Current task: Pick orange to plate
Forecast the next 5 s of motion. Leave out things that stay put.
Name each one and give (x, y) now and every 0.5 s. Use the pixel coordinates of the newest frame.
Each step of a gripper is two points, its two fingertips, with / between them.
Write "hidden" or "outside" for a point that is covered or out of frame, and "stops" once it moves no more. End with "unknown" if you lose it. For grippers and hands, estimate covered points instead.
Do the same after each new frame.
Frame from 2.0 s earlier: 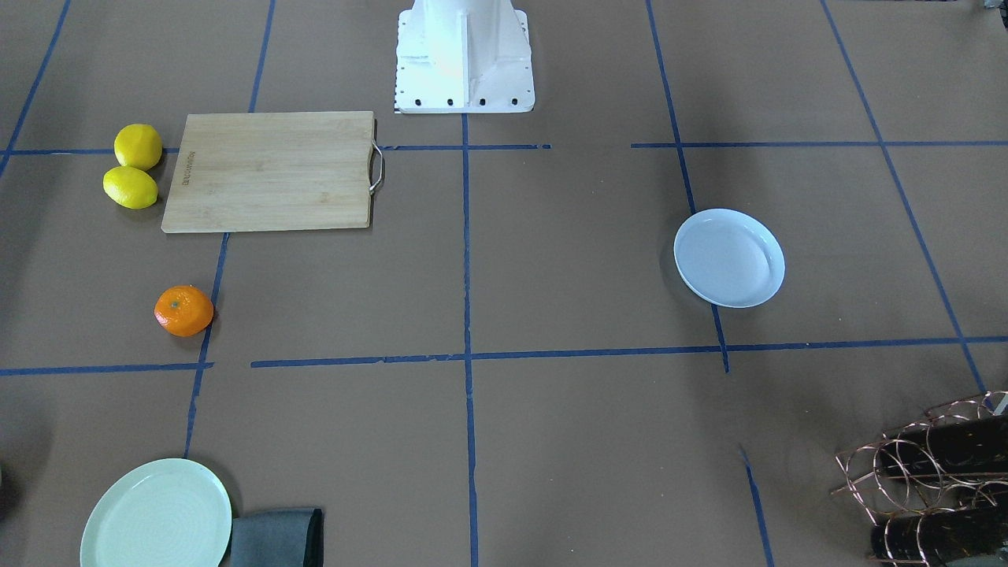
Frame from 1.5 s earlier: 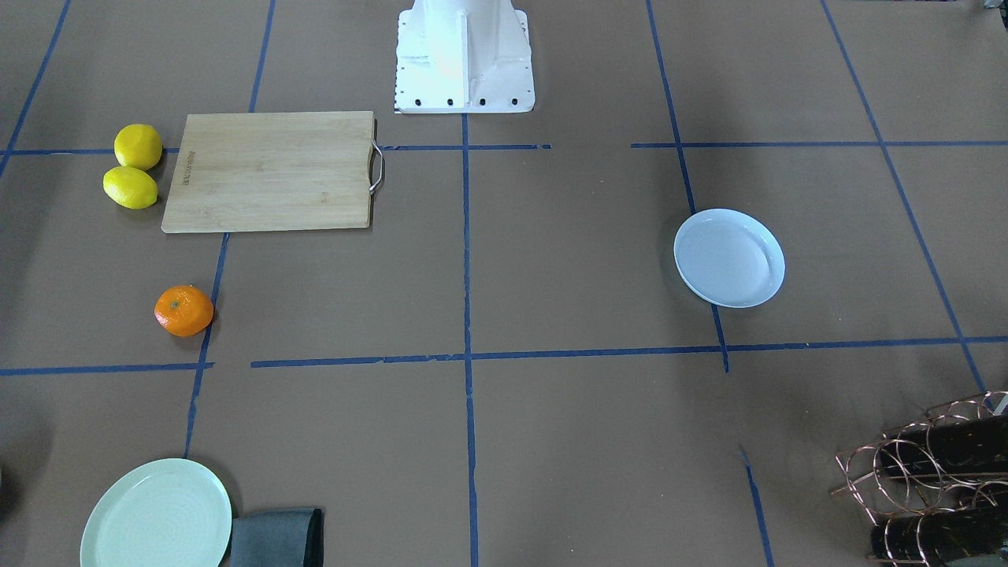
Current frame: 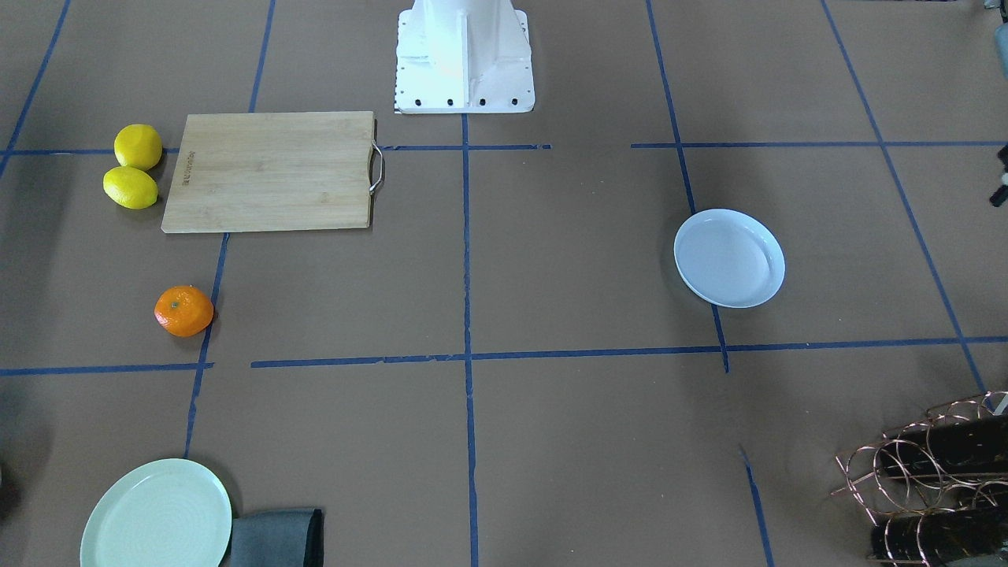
pale blue plate: (729, 258) (729, 258) (729, 258) (730, 258) (731, 258) (706, 263) (646, 272) (552, 284) (472, 294) stops
robot's left gripper: outside/(949, 209) (862, 264)/(810, 244) (813, 270)/(781, 266) (794, 272)/(773, 270) (782, 271)/(774, 270) (765, 268)/(764, 267) (695, 299)/(694, 299) (570, 307)/(569, 307) (523, 287)/(521, 287) (525, 278)/(512, 279) (611, 255)/(555, 248)

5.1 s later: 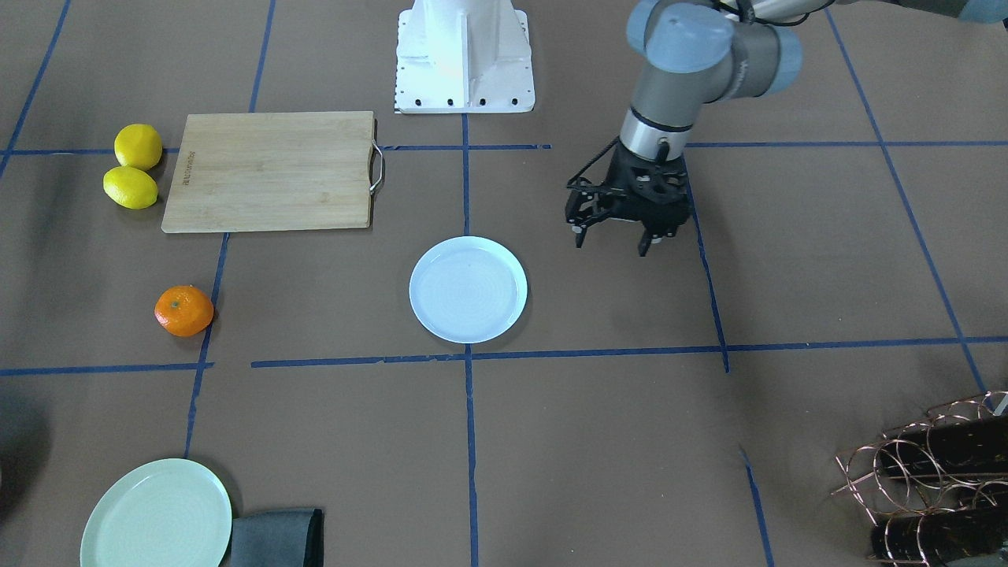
orange: (184, 310) (184, 310) (184, 310) (184, 310) (184, 310) (184, 310) (206, 309) (250, 305) (294, 302) (408, 292) (462, 290)
robot's left gripper: (639, 255)/(580, 245) (881, 277)/(812, 257) outside/(998, 220) outside stops
robot's right gripper: outside (30, 259)/outside (73, 261)/(5, 289) (153, 266)/(86, 288) (206, 294)/(141, 310) (210, 308)/(146, 322) (214, 309)/(152, 322) (223, 308)/(169, 320) (321, 302)/(271, 310) (461, 289)/(413, 291) (494, 296)/(448, 294)

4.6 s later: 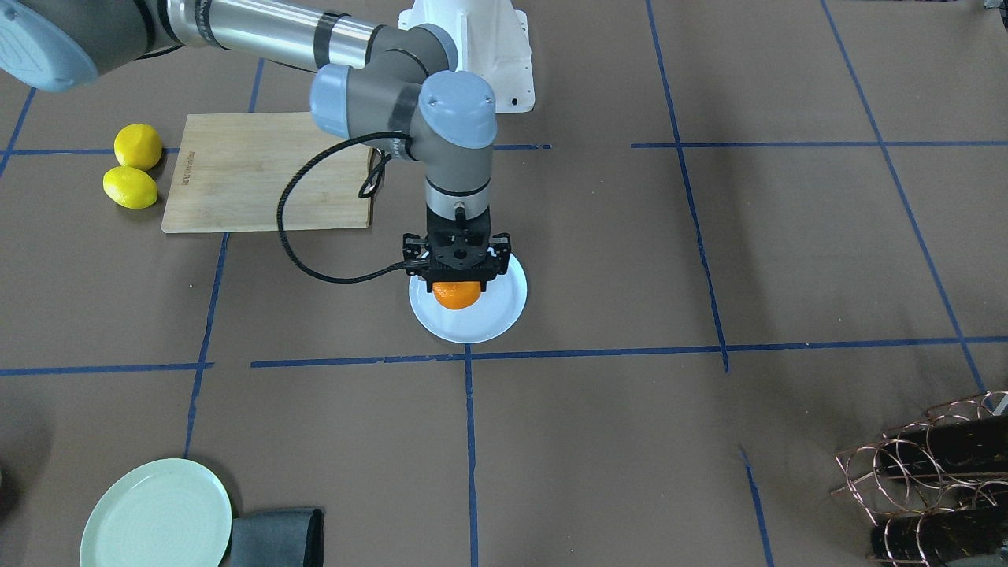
robot's right gripper: (487, 290)/(440, 290) (491, 297)/(446, 295) (488, 297)/(442, 294) (474, 308)/(413, 308) (242, 316)/(163, 336) outside outside outside stops

